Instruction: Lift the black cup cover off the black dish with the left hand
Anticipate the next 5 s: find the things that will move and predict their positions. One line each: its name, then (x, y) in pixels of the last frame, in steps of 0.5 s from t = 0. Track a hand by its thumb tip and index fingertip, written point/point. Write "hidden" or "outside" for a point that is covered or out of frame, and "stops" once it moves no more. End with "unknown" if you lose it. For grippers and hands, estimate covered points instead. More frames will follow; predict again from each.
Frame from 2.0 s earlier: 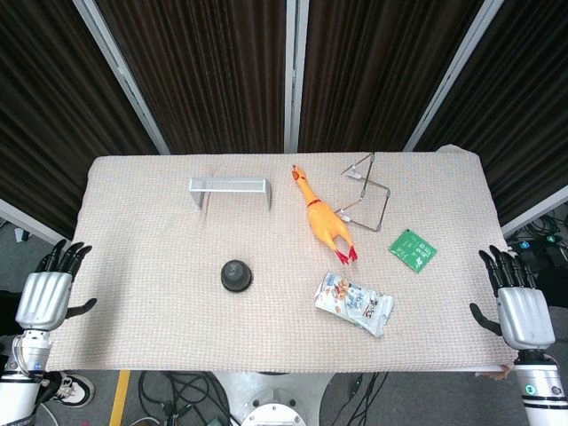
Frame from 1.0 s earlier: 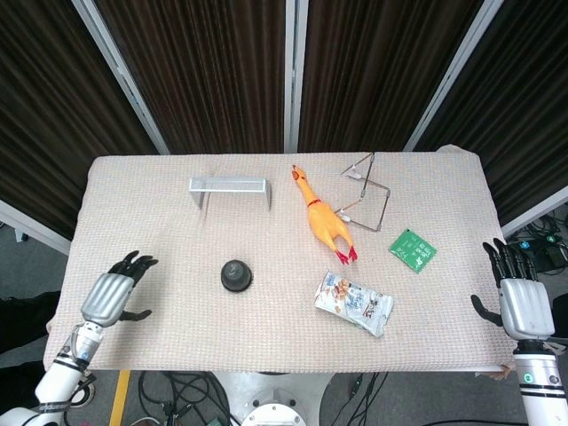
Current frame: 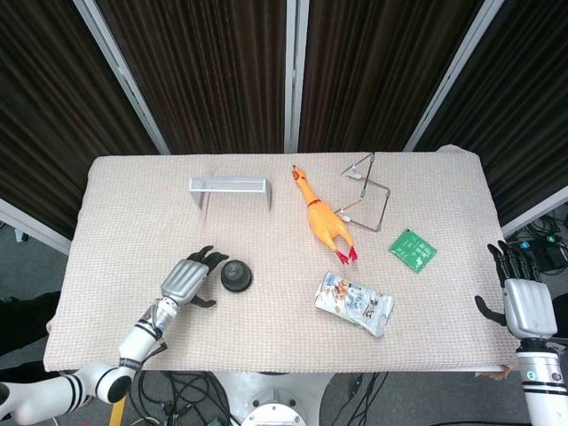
black cup cover: (236, 274) (236, 274) (236, 274) (236, 274) (236, 274) (236, 274) (232, 271) (220, 262) (202, 235) (186, 216) (193, 249)
black dish: (237, 277) (237, 277) (237, 277) (237, 277) (237, 277) (237, 277) (232, 273) (221, 264) (204, 237) (188, 218) (193, 252)
left hand: (215, 303)/(228, 256) (229, 299)/(242, 253) (237, 298)/(249, 252) (236, 295)/(247, 251) (236, 295)/(247, 251) (237, 296)/(248, 251) (234, 292)/(244, 250) (223, 283)/(231, 246) (207, 257)/(212, 219) (193, 239)/(196, 197) (194, 271)/(203, 233)
right hand: (477, 297)/(488, 245) (477, 298)/(490, 246) (479, 299)/(493, 247) (480, 299)/(493, 248) (478, 300)/(491, 248) (478, 300)/(492, 248) (482, 300)/(495, 249) stops

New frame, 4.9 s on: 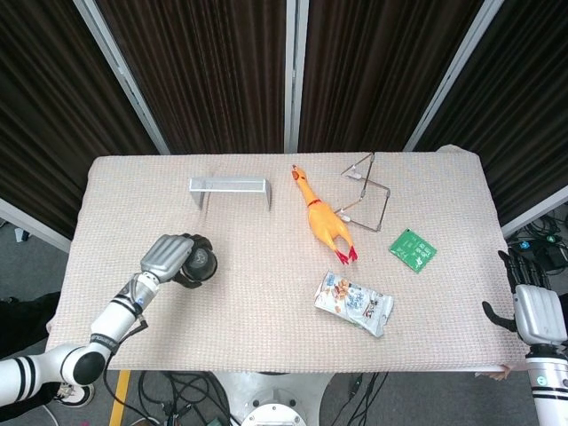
black cup cover: (201, 262) (162, 199) (193, 265) (202, 259) (166, 235) (180, 230) (154, 207) (233, 272) (222, 263) (212, 251) (185, 229)
black dish: (201, 264) (164, 200) (194, 268) (203, 261) (167, 238) (182, 232) (155, 209) (235, 273) (223, 266) (212, 254) (186, 232)
left hand: (200, 284)/(211, 247) (173, 221)/(169, 178) (194, 288)/(204, 249) (204, 280)/(214, 243) (172, 256)/(172, 219) (185, 251)/(189, 214) (162, 227)/(158, 190) (235, 293)/(247, 256) (224, 285)/(233, 248) (213, 273)/(221, 236) (188, 250)/(192, 214)

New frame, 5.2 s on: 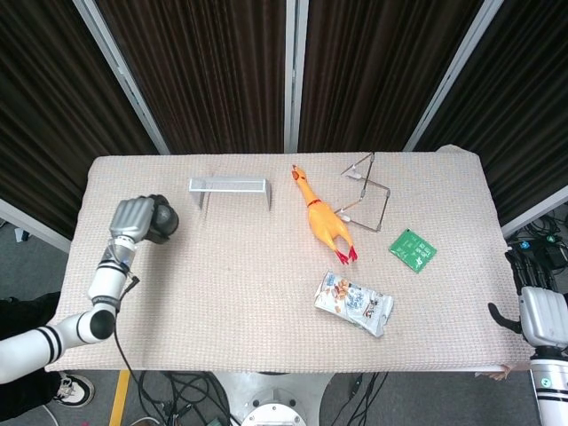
black cup cover: (163, 218) (233, 286) (233, 270) (232, 269) (232, 269) (233, 269) (232, 269) (229, 266) (226, 258) (196, 244) (193, 242)
black dish: (164, 221) (234, 288) (233, 272) stops
left hand: (168, 239)/(168, 202) (233, 307)/(246, 271) (235, 290)/(242, 256) (234, 288)/(242, 248) (233, 289)/(242, 247) (233, 291)/(242, 247) (230, 288)/(241, 245) (225, 284)/(240, 241) (220, 277)/(237, 233) (195, 263)/(204, 218) (183, 255)/(184, 208)

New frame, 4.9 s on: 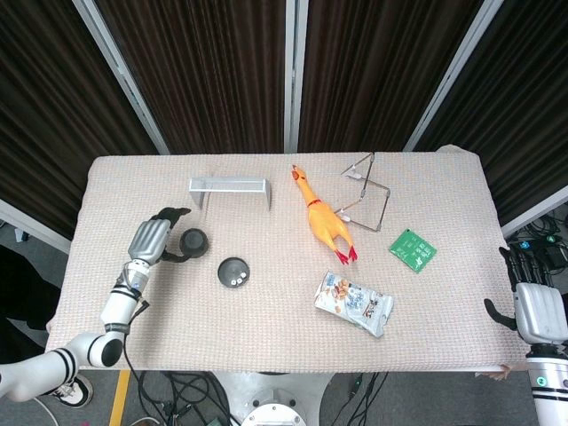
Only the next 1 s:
left hand: (187, 257)/(190, 210) (165, 247)/(161, 198) (110, 284)/(102, 233)
right hand: (486, 300)/(500, 248) (494, 300)/(512, 245) (498, 304)/(517, 249)

